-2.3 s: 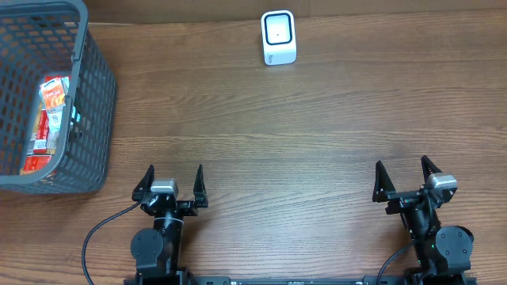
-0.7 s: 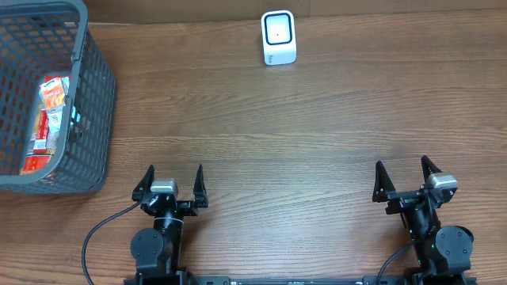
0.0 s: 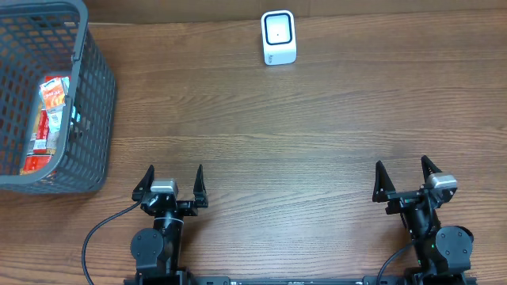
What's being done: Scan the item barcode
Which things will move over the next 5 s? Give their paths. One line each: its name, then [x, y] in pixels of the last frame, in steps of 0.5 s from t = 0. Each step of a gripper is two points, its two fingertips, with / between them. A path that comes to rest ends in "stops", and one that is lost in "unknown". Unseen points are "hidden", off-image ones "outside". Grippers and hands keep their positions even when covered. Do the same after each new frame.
robot's left gripper: [158, 168]/[199, 168] [158, 168]/[199, 168] [158, 168]/[199, 168] [158, 168]/[199, 168] [158, 168]/[199, 168] [158, 168]/[199, 168] [158, 168]/[199, 168] [158, 168]/[199, 168] [159, 168]/[200, 168] [165, 181]/[207, 185] [169, 185]/[212, 188]

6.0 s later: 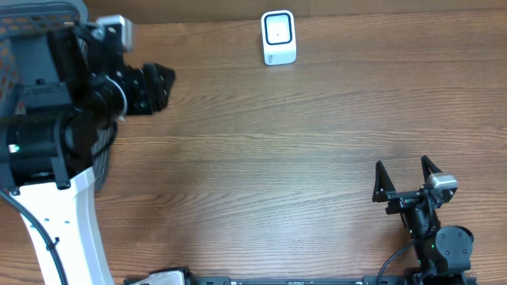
teal and orange snack packet: hidden hidden [58, 104] [58, 104] [58, 104] [59, 104] [58, 104] [57, 104] hidden [127, 49] [240, 83]
small green and white jar: hidden hidden hidden hidden hidden hidden hidden hidden [16, 53] [131, 65] [249, 111]
robot's left gripper: [140, 77]/[170, 73] [12, 70]/[53, 43] outside/[25, 66] [25, 104]/[54, 80] [49, 116]/[75, 94] [59, 118]/[80, 101] [64, 119]/[80, 107] [59, 119]/[75, 107] outside/[12, 52] [105, 64]/[133, 59] [237, 102]/[260, 111]

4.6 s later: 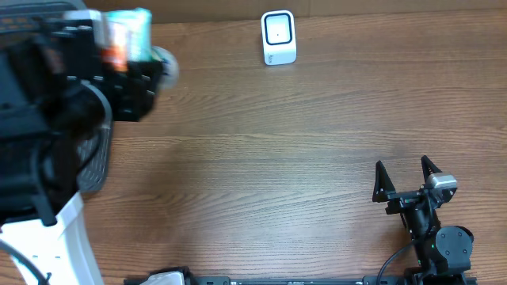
teal and orange snack packet: [127, 49] [268, 91] [322, 118] [343, 130] [345, 129] [348, 130] [341, 138] [341, 138] [339, 137] stops
small green and white jar: [159, 68] [272, 122] [316, 141] [333, 148] [334, 145] [334, 142] [326, 151] [327, 151] [328, 151] stops
robot's left gripper: [133, 71]/[161, 70] [256, 108]/[278, 119] [324, 131]/[342, 145] [327, 134]/[345, 147] [335, 131]/[351, 145] [332, 129]/[348, 142] [326, 138]/[341, 151] [325, 137]/[343, 151] [318, 135]/[347, 158] [326, 118]/[357, 143] [297, 65]/[335, 87]

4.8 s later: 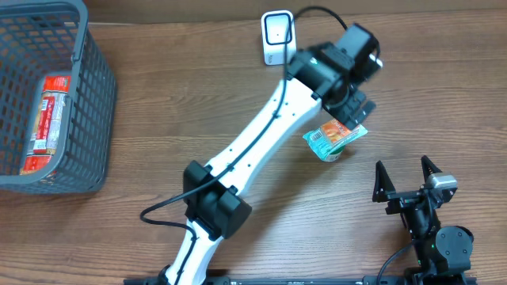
robot's left gripper: [325, 91]/[359, 116] [218, 31]/[262, 42] [87, 31]/[134, 18] [17, 61]/[61, 35] outside/[24, 61] outside/[25, 64] outside/[25, 60] outside/[19, 71] [30, 127]/[65, 113] [43, 130]/[73, 120] [46, 129]/[77, 116]

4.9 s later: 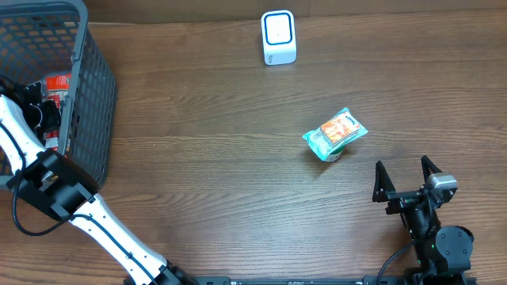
slim red stick packet: [52, 123] [54, 123] [50, 119] [46, 114] [45, 119] [45, 120] stops
long pasta package with orange ends: [56, 125] [59, 127] [66, 124] [74, 120] stops
robot's left gripper: [48, 131]/[79, 117] [53, 130]/[74, 121] [65, 118]/[73, 114] outside outside/[10, 55] [8, 112]/[25, 102] [25, 118]/[39, 113] [39, 118]/[51, 115] [48, 120]/[48, 120] [39, 109]/[39, 109] [27, 121]/[60, 106]

